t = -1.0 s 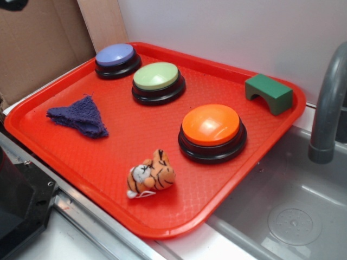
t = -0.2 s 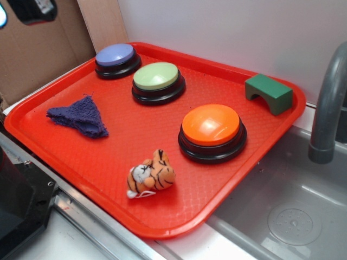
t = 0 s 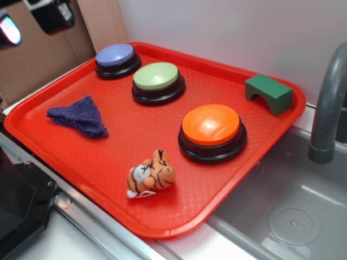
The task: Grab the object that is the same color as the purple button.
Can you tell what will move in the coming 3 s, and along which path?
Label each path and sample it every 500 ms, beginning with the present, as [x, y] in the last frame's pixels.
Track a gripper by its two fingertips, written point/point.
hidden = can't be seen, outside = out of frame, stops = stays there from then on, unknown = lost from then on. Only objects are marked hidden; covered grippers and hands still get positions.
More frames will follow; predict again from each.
dark purple cloth: [80, 118] [80, 118] [80, 118] [87, 114] [85, 112] [72, 91] [57, 42]
robot's right gripper: [19, 45]/[62, 32] [48, 99]/[87, 78] [66, 121]/[101, 102] [76, 125]/[109, 108] [80, 121]/[101, 110] [75, 99]/[94, 92] [68, 49]/[88, 48]

